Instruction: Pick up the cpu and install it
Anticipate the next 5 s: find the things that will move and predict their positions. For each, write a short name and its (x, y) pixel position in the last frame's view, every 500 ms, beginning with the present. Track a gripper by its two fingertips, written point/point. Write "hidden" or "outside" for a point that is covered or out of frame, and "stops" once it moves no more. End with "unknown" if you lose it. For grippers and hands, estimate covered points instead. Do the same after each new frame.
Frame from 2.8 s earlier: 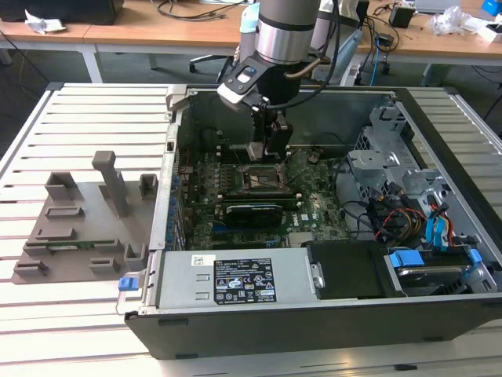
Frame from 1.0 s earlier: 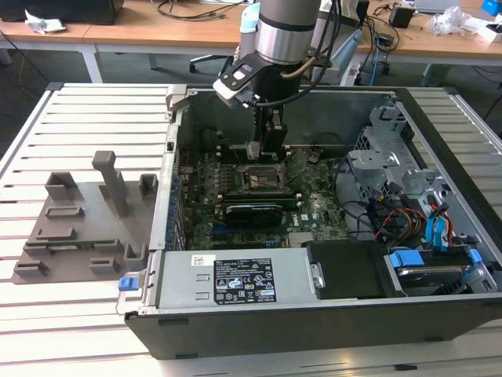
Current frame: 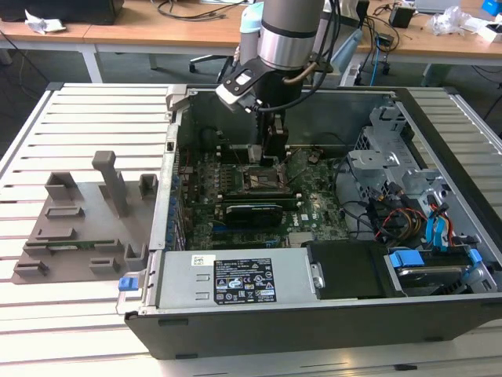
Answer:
square silver CPU chip: (260, 154) (260, 155) (260, 157) (260, 158) (260, 160) (260, 161) (260, 162) (261, 162) (261, 165) (261, 168) (261, 171)
gripper: (263, 174)/(260, 157) (263, 175)/(260, 159) (263, 177)/(260, 160) (263, 178)/(260, 161) (263, 179)/(259, 162) (262, 180)/(259, 163) (262, 181)/(259, 164) (262, 181)/(259, 165) (262, 184)/(259, 167) (263, 185)/(260, 169) (263, 188)/(260, 172)

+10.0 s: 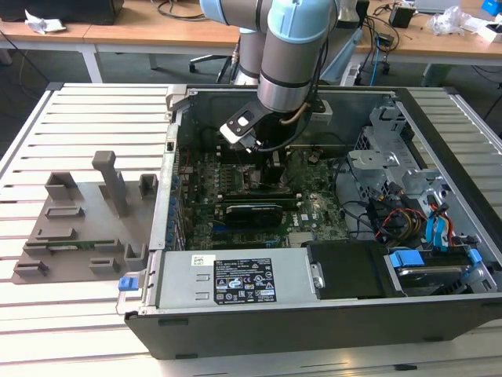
gripper: (262, 195)/(259, 177) (262, 194)/(260, 178) (262, 193)/(260, 176) (262, 193)/(260, 177) (261, 192)/(260, 176) (261, 192)/(259, 177) (261, 193)/(259, 176) (259, 182)/(258, 180) (259, 183)/(259, 183) (263, 183)/(263, 183) (266, 182)/(266, 181)

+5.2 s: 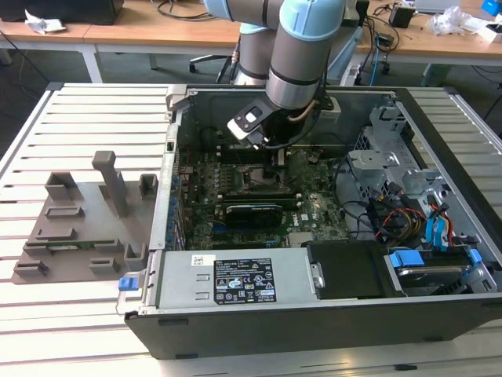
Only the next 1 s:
gripper: (266, 180)/(266, 180) (267, 172)/(267, 172) (269, 162)/(269, 161)

